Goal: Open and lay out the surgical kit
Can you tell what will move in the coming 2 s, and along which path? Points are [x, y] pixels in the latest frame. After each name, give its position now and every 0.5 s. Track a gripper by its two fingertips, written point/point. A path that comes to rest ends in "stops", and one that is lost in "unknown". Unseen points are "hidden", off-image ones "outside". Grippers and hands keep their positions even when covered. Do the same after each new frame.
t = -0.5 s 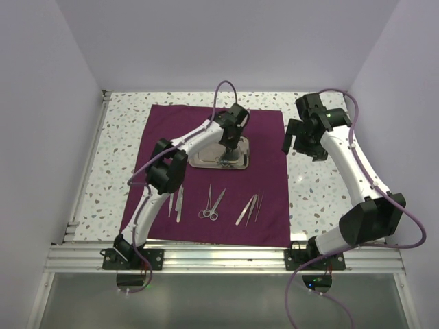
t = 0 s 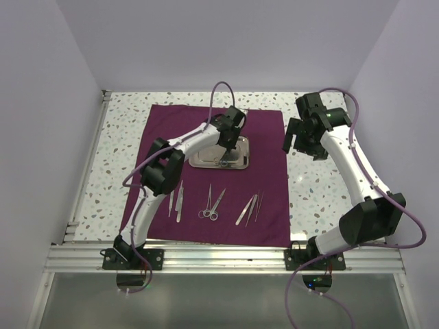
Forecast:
steel surgical scissors: [226, 158] [226, 156] [210, 189] [210, 197] [211, 205]
robot's left gripper: [230, 148]/[230, 148] [231, 147]/[231, 147] [217, 177]/[217, 177] [207, 179]/[230, 183] [141, 130]/[169, 127]
robot's right gripper: [289, 152]/[314, 158] [287, 149]/[311, 156] [287, 157]/[311, 164] [285, 156]/[311, 163] [298, 140]/[323, 151]

